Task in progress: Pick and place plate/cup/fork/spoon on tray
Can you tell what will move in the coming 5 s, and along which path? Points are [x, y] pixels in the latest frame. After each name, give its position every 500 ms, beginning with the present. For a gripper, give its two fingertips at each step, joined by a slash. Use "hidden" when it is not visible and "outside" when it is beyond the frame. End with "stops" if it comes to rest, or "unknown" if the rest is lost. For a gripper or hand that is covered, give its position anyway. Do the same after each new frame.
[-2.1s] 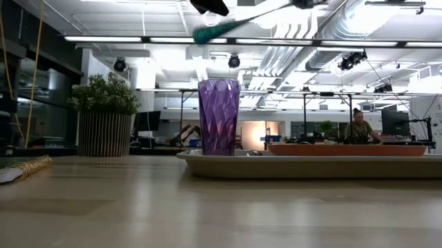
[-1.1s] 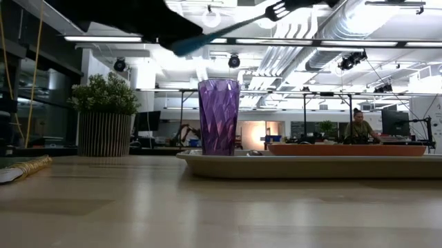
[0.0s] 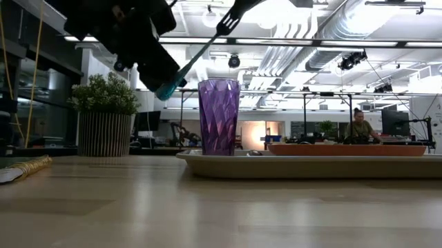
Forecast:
fork with teal handle: [198, 55] [196, 56] [193, 50] [205, 14] [222, 8] [235, 11] [244, 19] [250, 67] [242, 96] [232, 118] [226, 136]
robot's left gripper: [186, 82]/[179, 71] [180, 85]/[180, 84] [170, 97]/[170, 97] [202, 3]/[202, 3] [228, 26]/[228, 26] [241, 32]/[241, 32] [235, 49]/[235, 45] outside outside stops
robot's right gripper: [236, 17]/[236, 17] [238, 18]/[238, 18] [292, 12]/[291, 15] [300, 8]/[302, 11] outside outside outside [258, 18]/[258, 18] [217, 81]/[217, 81] [220, 114]/[220, 114] [227, 131]/[227, 131]

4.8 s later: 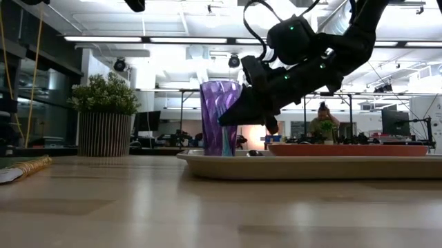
fork with teal handle: [225, 132] [228, 141] [231, 149] hidden hidden hidden hidden hidden hidden hidden hidden
orange plate: [347, 152] [349, 152] [351, 152] [355, 152] [359, 152] stops
robot's left gripper: outside outside outside outside outside outside outside [147, 2]/outside [131, 12]/[131, 12] [130, 16]/[130, 16] [113, 7]/[113, 7]
robot's right gripper: [223, 122]/[223, 122] [229, 134]/[229, 134] [235, 142]/[237, 145] [235, 142]/[238, 147] [237, 145]/[242, 150] [256, 118]/[258, 124] [316, 100]/[315, 103] [327, 49]/[327, 49] [327, 52]/[327, 52] stops

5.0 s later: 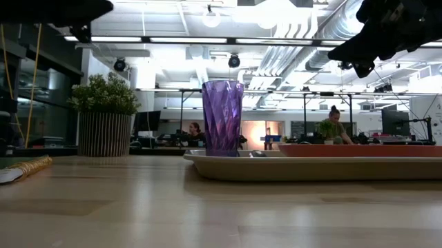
robot's left gripper: [113, 7]/[113, 7] [106, 30]/[106, 30] [107, 47]/[107, 47] stops
robot's right gripper: [329, 55]/[329, 55] [329, 54]/[329, 54] [336, 55]/[336, 55] [348, 44]/[348, 44] [351, 50]/[351, 50] [349, 64]/[349, 64] stops

